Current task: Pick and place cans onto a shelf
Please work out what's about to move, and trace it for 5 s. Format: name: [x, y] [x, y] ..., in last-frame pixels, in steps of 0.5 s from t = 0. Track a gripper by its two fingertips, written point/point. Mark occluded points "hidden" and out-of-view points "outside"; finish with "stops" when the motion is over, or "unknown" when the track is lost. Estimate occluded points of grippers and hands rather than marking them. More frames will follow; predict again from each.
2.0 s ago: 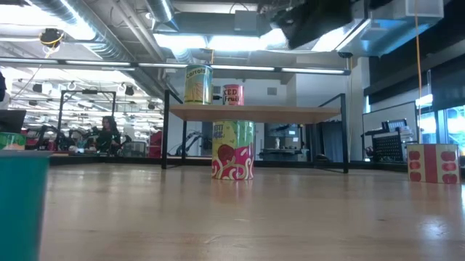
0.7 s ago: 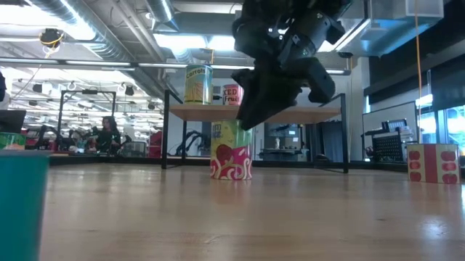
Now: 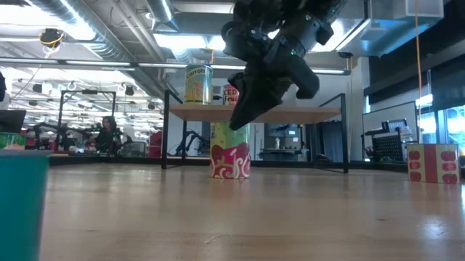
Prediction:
green and red spaghetti can: [230, 149] [225, 101] [227, 42] [233, 60] [235, 78] [233, 87] stops
robot's right gripper: [232, 129]/[232, 129] [226, 77]/[225, 77] [228, 18]/[227, 18] [236, 49]/[236, 49] [233, 61]/[233, 61] [229, 75]/[229, 75] [230, 76]/[230, 76] [231, 73]/[232, 73] [233, 52]/[233, 53] outside/[264, 3] outside

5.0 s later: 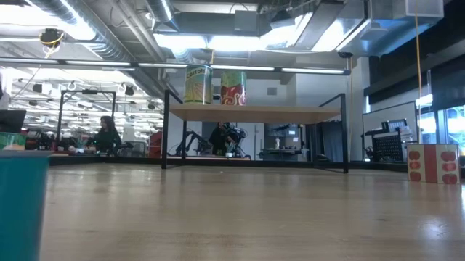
robot's right gripper: outside outside outside [414, 74]/[414, 76] [427, 122]/[428, 123] [424, 134]/[425, 135] [423, 143]/[424, 143] [420, 148]/[421, 149] [422, 148]/[423, 149] [422, 126]/[421, 129] [408, 115]/[408, 118]

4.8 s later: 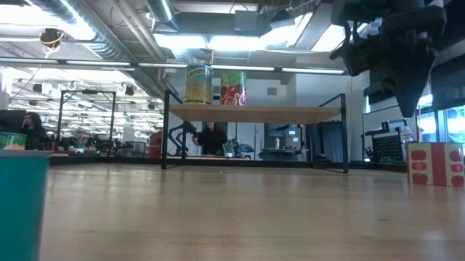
robot's right gripper: [409, 114]/[408, 118] [406, 116]/[405, 119] [401, 117]/[403, 120] [409, 121]/[411, 122] [430, 132]/[433, 133] [420, 130]/[424, 132] [426, 146]/[429, 146] [426, 147]/[430, 148] [425, 147]/[428, 148] [428, 150]/[431, 150] [436, 158]/[437, 158]

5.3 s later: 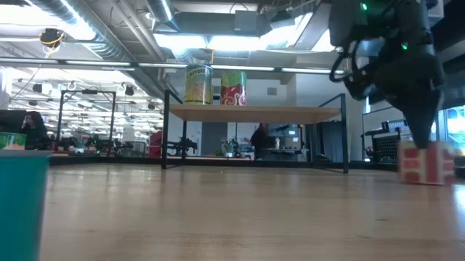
short yellow and red tomato can: [426, 163] [398, 103] [370, 43] [316, 72] [288, 92] [284, 97] [285, 97] [285, 97] [284, 97] [278, 99] [278, 99]
robot's left gripper: outside outside outside outside outside outside outside outside [191, 1]/[191, 1] stops
robot's right gripper: [423, 149]/[423, 149] [424, 76]/[424, 76] [375, 23]/[375, 23] [313, 56]/[313, 56] [285, 92]/[285, 92] [285, 90]/[285, 91] [283, 51]/[283, 53] [301, 64]/[301, 64] [288, 92]/[288, 92] [287, 90]/[286, 90] [292, 95]/[292, 95]

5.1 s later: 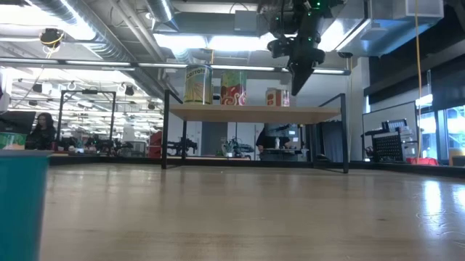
short yellow and red tomato can: [278, 99] [267, 100] stops
robot's left gripper: [191, 0]/[191, 0] [191, 0]/[191, 0] [191, 0]/[191, 0] [191, 0]/[191, 0] [190, 1]/[190, 1] [133, 20]/[133, 19] [73, 51]/[75, 50] outside outside [3, 111]/[5, 114] [3, 119]/[5, 122]
robot's right gripper: [292, 95]/[292, 95] [279, 92]/[279, 92] [281, 95]/[281, 95] [271, 103]/[271, 103] [275, 104]/[275, 104] [285, 69]/[285, 69] [291, 16]/[290, 16] outside stops

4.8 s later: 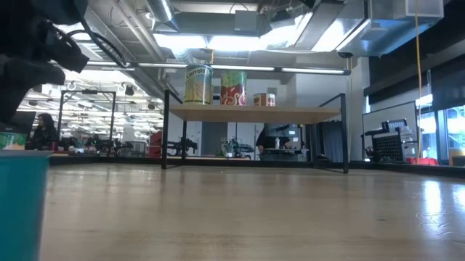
green sliced peaches can: [2, 159] [2, 159] [2, 159] [16, 152] [87, 109] [182, 99] [200, 137] [210, 160] stops
robot's left gripper: outside/[2, 117] [1, 125]/[3, 128] outside [6, 141]/[6, 142] [91, 73]/[91, 73] [196, 82]/[196, 82] [220, 132]/[221, 131] [219, 128]/[222, 126] [229, 28]/[233, 23] outside outside
robot's right gripper: outside outside outside outside outside outside outside outside outside outside [273, 8]/[272, 10]

